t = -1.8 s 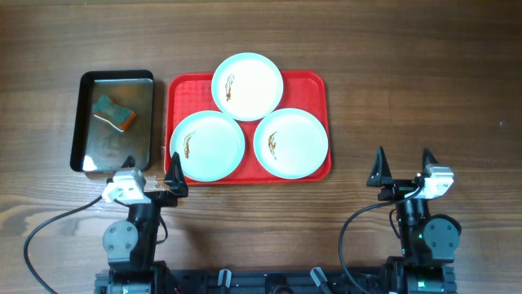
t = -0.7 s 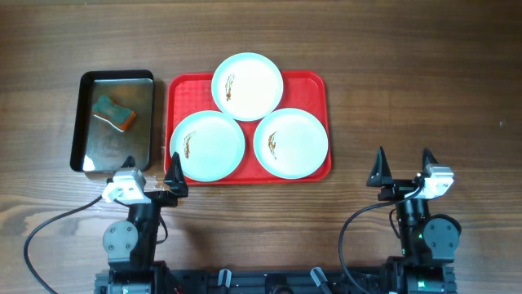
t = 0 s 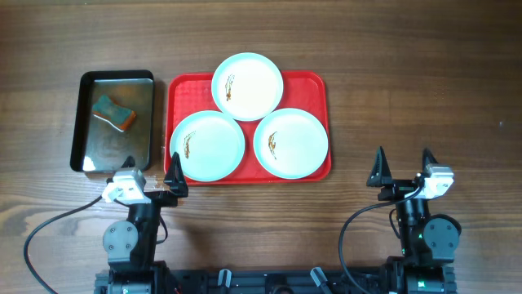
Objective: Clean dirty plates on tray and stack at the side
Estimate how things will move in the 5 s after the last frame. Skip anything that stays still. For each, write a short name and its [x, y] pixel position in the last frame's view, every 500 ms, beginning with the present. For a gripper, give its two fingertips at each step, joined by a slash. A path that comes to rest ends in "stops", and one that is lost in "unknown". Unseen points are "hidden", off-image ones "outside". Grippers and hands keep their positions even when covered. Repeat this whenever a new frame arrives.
green and orange sponge: [114, 113] [114, 113] [114, 113] [115, 113] [118, 115] [119, 117] [118, 120] [120, 122] [123, 121] [125, 119] [127, 118]
robot's left gripper: [134, 158]/[175, 155] [191, 154]/[215, 181] [120, 116]/[162, 94] [99, 134]/[122, 106] [111, 137]/[132, 112] [117, 136]/[134, 115] [104, 134]/[125, 108] [100, 124]/[112, 108] [112, 133]/[127, 113] [129, 127]/[129, 127] [123, 121]/[125, 119]

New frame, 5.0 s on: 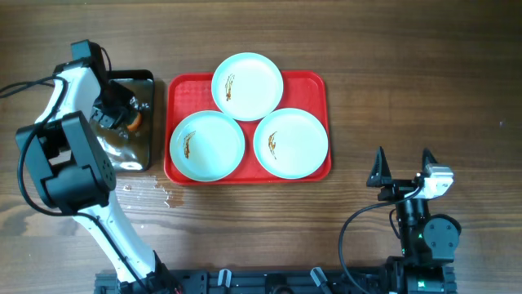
green and orange sponge: [127, 118] [97, 86] hidden hidden hidden [214, 149] stops
robot's left gripper: [123, 121]/[125, 119] [90, 64]/[90, 64] [93, 51]/[93, 51] [78, 71]/[78, 71] [69, 46]/[69, 46] [209, 141]/[209, 141] [198, 143]/[210, 139] [171, 153]/[195, 144] [162, 155]/[201, 141] [164, 154]/[203, 139] [163, 157]/[184, 145]
robot's right gripper: [380, 148]/[423, 149] [380, 148]/[423, 149] [380, 148]/[423, 149] [380, 148]/[423, 149] [380, 148]/[423, 149] [380, 148]/[423, 149] [380, 148]/[423, 149] [374, 148]/[410, 147] [389, 150]/[373, 143] [304, 107]/[348, 112] [242, 115]/[258, 112]

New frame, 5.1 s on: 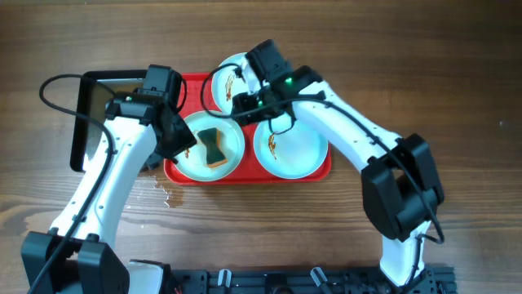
robot's left gripper: [161, 158]/[184, 145] [160, 158]/[183, 146] [160, 158]/[182, 146] [176, 145]/[185, 139] [196, 155]/[213, 144] [205, 156]/[205, 156] [206, 143]/[206, 143] [177, 162]/[177, 162] [201, 141]/[201, 141] [185, 144]/[185, 144] [201, 156]/[201, 156]
robot's right gripper: [233, 117]/[249, 113] [233, 140]/[243, 137] [236, 137]/[242, 135] [239, 137]/[240, 137] stops

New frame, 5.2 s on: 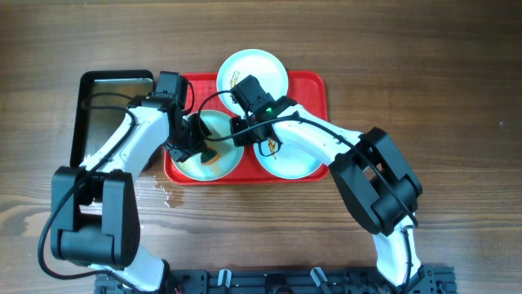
green and orange sponge: [207, 152] [203, 152] [193, 157] [199, 148] [187, 155] [188, 152] [187, 157] [182, 160] [172, 164] [170, 175] [170, 175]
light blue plate: [207, 145] [206, 145] [206, 144] [207, 142] [205, 143] [207, 142] [205, 144] [205, 141] [218, 124] [238, 105] [235, 89]
robot's left gripper: [202, 150]/[202, 150] [194, 157]/[194, 156] [182, 154]/[182, 154] [198, 142]/[198, 142] [172, 161]/[172, 160] [199, 132]/[199, 132] [201, 139]/[201, 139] [172, 161]/[173, 161] [163, 163]/[164, 163] stops
robot's right gripper: [241, 135]/[241, 135] [241, 135]/[241, 135] [241, 134]/[241, 134] [242, 133]/[243, 133] [238, 135]/[238, 135] [242, 132]/[243, 132] [242, 132]/[243, 132] [239, 135]/[239, 135] [258, 105]/[258, 105] [274, 100]/[274, 100] [257, 77]/[258, 77]

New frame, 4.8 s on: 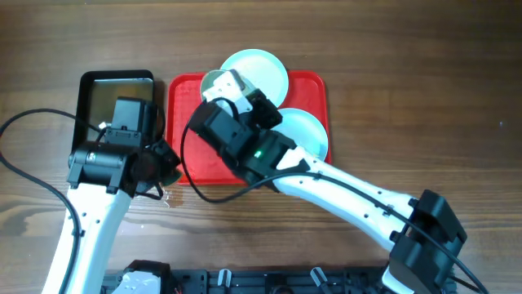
green and orange sponge: [170, 175] [172, 176] [172, 176] [173, 176] [173, 176] [177, 174] [178, 175] [178, 175] [193, 169] [197, 172] [197, 172]
light blue plate: [228, 96] [250, 75] [292, 90] [334, 105] [376, 119] stops
light blue plate: [290, 143] [290, 143] [290, 143] [290, 143] [290, 143] [290, 143] [290, 143] [277, 144] [230, 163] [238, 158] [238, 158]
robot's left gripper: [163, 165]/[163, 165] [166, 168]/[166, 168] [166, 168]/[166, 168] [166, 168]/[166, 168] [167, 168]/[167, 168] [170, 164]/[170, 164] [172, 166]/[172, 166] [172, 166]/[172, 166] [185, 159]/[185, 159] [192, 164]/[192, 164] [192, 164]/[192, 164]
robot's right gripper: [259, 90]/[259, 90] [266, 68]/[266, 68] [258, 81]/[258, 81] [333, 65]/[333, 65] [413, 116]/[424, 124] [310, 134]/[345, 131] [312, 125]/[328, 120] [310, 133]/[311, 133] [263, 149]/[270, 147] [262, 158]/[283, 157] [273, 161]/[282, 162]

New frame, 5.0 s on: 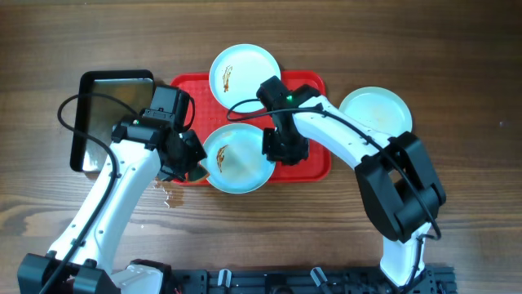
green and orange sponge: [197, 172] [204, 162] [215, 153] [223, 152] [231, 152] [238, 151] [238, 144] [216, 138] [211, 150] [220, 143] [240, 143]
light blue plate: [238, 158] [234, 144] stops
robot's left gripper: [192, 164]/[192, 164] [200, 151]/[200, 150] [209, 142]/[209, 142] [205, 150]/[230, 135] [212, 149]/[216, 147] [230, 147]/[230, 147] [224, 146]/[224, 146] [199, 132]/[199, 132] [216, 146]/[217, 146] [199, 139]/[199, 139] [234, 140]/[234, 140]
robot's right gripper: [273, 161]/[282, 162] [271, 141]/[271, 141] stops

